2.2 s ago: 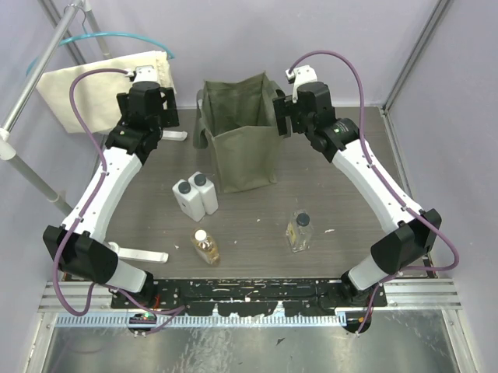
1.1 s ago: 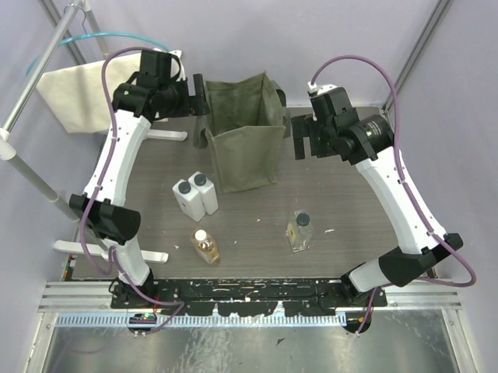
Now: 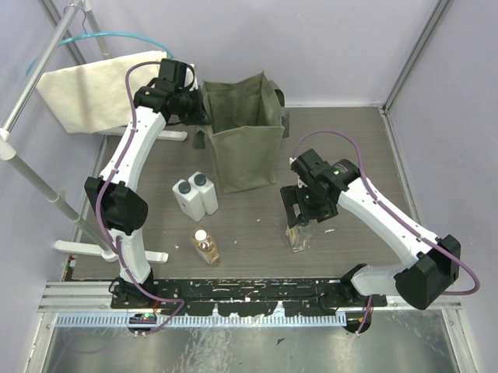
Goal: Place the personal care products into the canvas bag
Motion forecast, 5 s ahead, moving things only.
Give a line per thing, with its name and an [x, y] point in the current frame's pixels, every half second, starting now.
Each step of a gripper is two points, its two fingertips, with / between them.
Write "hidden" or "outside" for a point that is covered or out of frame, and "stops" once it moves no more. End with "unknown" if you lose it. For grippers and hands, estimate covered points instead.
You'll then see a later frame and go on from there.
olive green canvas bag: [240, 132] [240, 132] [240, 132] [240, 133] [241, 134] [243, 138] [245, 141] [247, 143] stops
clear bottle with dark cap: [299, 231] [297, 222] [294, 213] [269, 141] [249, 120] [248, 103] [251, 117] [251, 127] hidden hidden hidden
robot's left gripper: [208, 122]/[208, 122] [208, 122]/[208, 122] [208, 122]/[208, 122] [208, 125]/[208, 125] [208, 127]/[208, 127] [213, 129]/[213, 129] [216, 132]/[216, 132] stops
robot's right gripper: [290, 226]/[317, 221] [290, 232]/[307, 226] [293, 228]/[307, 223] [265, 144]/[281, 139] [252, 126]/[266, 118] [254, 100]/[269, 90] [250, 124]/[262, 117] [258, 140]/[271, 133] [258, 156]/[269, 150] [257, 172]/[268, 165] [253, 172]/[269, 163]

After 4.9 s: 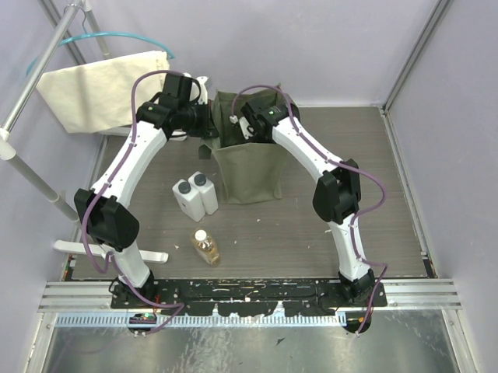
amber bottle with white cap: [205, 246] [205, 246] [205, 246] [205, 246] [205, 246] [205, 246] [205, 246] [205, 246] [217, 234] [234, 212] [244, 161]
robot's right gripper: [254, 172]/[268, 164] [247, 147]/[270, 135] [243, 141]/[271, 125] [212, 225]/[233, 200] [201, 253]/[218, 228] [197, 261]/[213, 236] [197, 259]/[210, 239] [201, 255]/[211, 240] [214, 243]/[227, 229] [233, 212]/[250, 203] [240, 146]/[260, 138]

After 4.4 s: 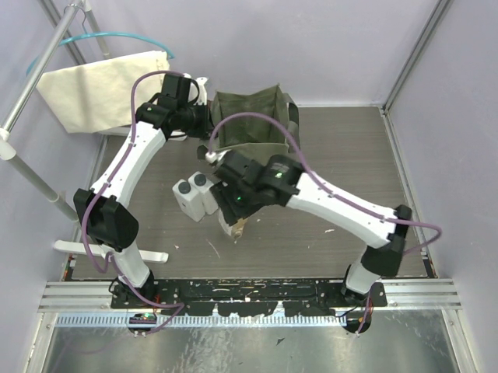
amber bottle with white cap: [233, 218] [243, 168] [254, 117] [247, 123] hidden hidden hidden hidden hidden hidden hidden
robot's left gripper: [216, 135]/[216, 135] [215, 135]/[215, 135] [215, 135]/[215, 135] [216, 135]/[216, 135] [215, 136]/[215, 136] [214, 136]/[214, 136] [214, 136]/[214, 136] [214, 136]/[214, 136] [214, 136]/[214, 136] [213, 136]/[213, 136] [206, 135]/[220, 136]
robot's right gripper: [228, 219]/[244, 209] [241, 157]/[260, 150] [250, 107]/[269, 101] [239, 117]/[254, 111] [238, 152]/[252, 146] [230, 156]/[244, 149] [236, 169]/[250, 163] [238, 181]/[251, 174] [237, 182]/[252, 174] [232, 170]/[254, 158] [242, 138]/[272, 125]

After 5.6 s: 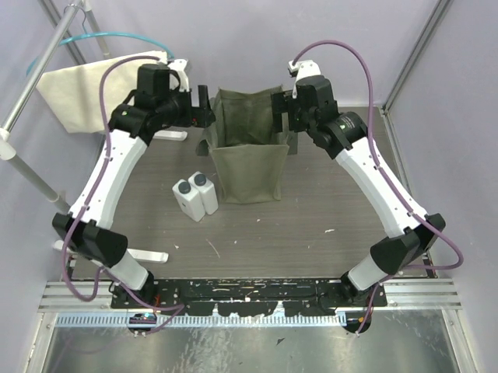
white bottle with dark cap: [188, 200] [188, 200] [188, 200] [188, 200] [188, 200] [189, 201] [189, 202] [189, 203] [188, 203] [181, 196] [167, 166]
robot's left gripper: [187, 115]/[214, 117] [151, 140]/[182, 142] [158, 180]/[187, 181] [159, 189]/[187, 181] [165, 200]/[190, 185] [169, 203]/[193, 186] [171, 203]/[191, 187] [177, 208]/[193, 194] [182, 207]/[194, 197] [174, 199]/[187, 193] [156, 172]/[171, 167]
robot's right gripper: [277, 119]/[308, 113] [276, 130]/[297, 125] [280, 129]/[282, 129] [281, 129]/[283, 129] [282, 130]/[284, 130] [283, 131]/[285, 130] [284, 131]/[285, 130] [283, 131]/[285, 130] [283, 130]/[284, 130] [282, 130]/[283, 129] [279, 129]/[280, 128]

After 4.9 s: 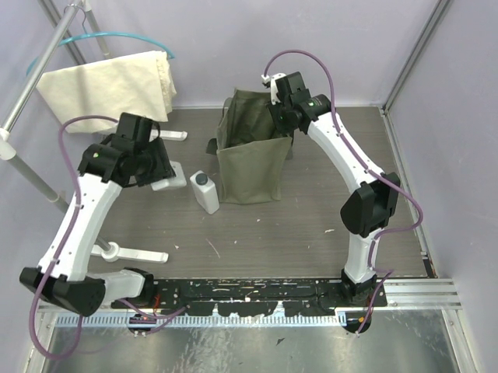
white bottle with dark cap: [165, 176] [175, 125] [204, 90] [222, 106] [218, 126] [221, 131] [224, 135] [226, 140] hidden hidden [237, 150]
robot's left gripper: [158, 179]/[173, 173] [158, 130]/[174, 127] [192, 92]/[206, 92] [213, 105]/[226, 105] [209, 125]/[223, 125] [213, 127]/[226, 126] [218, 133]/[231, 132] [219, 137]/[232, 137] [225, 143]/[237, 143] [226, 147]/[239, 147] [224, 141]/[247, 141]

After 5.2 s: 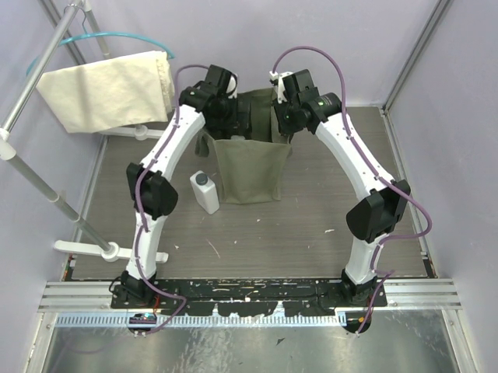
white bottle with dark cap: [205, 193] [205, 193] [205, 193] [205, 193] [205, 193] [205, 193] [205, 193] [205, 193] [204, 192] [201, 187] [199, 182]
robot's left gripper: [226, 129]/[250, 129] [219, 100]/[245, 101] [181, 140]/[210, 141] [177, 135]/[207, 137] [157, 161]/[187, 153] [159, 164]/[186, 151] [171, 181]/[195, 164] [180, 189]/[202, 171] [188, 196]/[208, 179] [197, 194]/[207, 185] [193, 187]/[205, 179]
robot's right gripper: [280, 131]/[283, 130] [277, 132]/[285, 130] [273, 133]/[294, 126] [280, 121]/[306, 114] [286, 130]/[315, 123] [287, 132]/[316, 126] [290, 134]/[319, 129] [290, 136]/[320, 131] stops

